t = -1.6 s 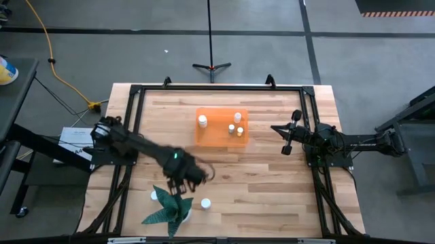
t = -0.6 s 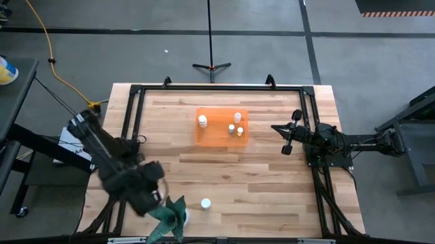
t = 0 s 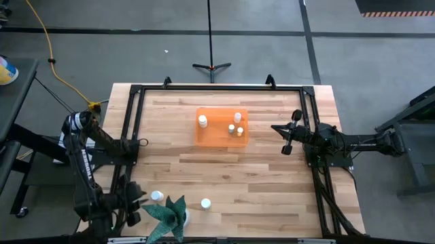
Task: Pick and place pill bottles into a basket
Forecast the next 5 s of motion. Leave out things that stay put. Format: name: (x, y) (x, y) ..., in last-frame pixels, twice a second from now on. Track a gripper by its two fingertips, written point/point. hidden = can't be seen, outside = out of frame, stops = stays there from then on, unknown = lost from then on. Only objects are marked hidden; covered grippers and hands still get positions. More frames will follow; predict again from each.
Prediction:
white pill bottle: (157, 196) (157, 196) (157, 196) (157, 195) (154, 189) (147, 176) (162, 148) (194, 131) (208, 124) (211, 126) (215, 128)
robot's left gripper: (147, 194)/(149, 200) (149, 192)/(152, 203) (154, 187)/(158, 201) (156, 190)/(158, 199) (154, 187)/(156, 195) (146, 170)/(149, 179) (162, 143)/(165, 151) (200, 123)/(201, 133) (209, 118)/(210, 125) (209, 123)/(210, 131) (218, 124)/(218, 131)

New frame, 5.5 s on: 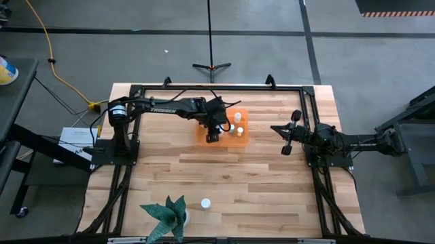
robot's left gripper: (220, 125)/(220, 133) (216, 123)/(217, 133) (220, 167)/(215, 179) (219, 190)/(214, 207) (212, 194)/(207, 210) (207, 195)/(204, 208) (209, 196)/(205, 208) (206, 195)/(202, 207) (208, 197)/(204, 210) (209, 200)/(205, 208) (211, 174)/(208, 183)

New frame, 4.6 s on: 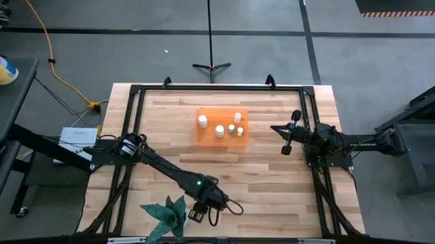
robot's left gripper: (209, 199)/(206, 207) (211, 164)/(209, 173) (209, 129)/(209, 137) (206, 131)/(206, 139) (206, 129)/(207, 139) (206, 121)/(206, 125) (180, 137)/(180, 139) (170, 139)/(170, 139) (171, 141)/(171, 141) (171, 142)/(171, 142) (172, 143)/(171, 147)
robot's right gripper: (271, 127)/(271, 127) (270, 127)/(271, 127) (270, 127)/(270, 127) (270, 127)/(270, 127) (270, 127)/(270, 127) (270, 128)/(270, 128) (269, 129)/(269, 129) (269, 129)/(269, 129) (269, 135)/(269, 135) (273, 137)/(273, 137) (273, 137)/(273, 137)

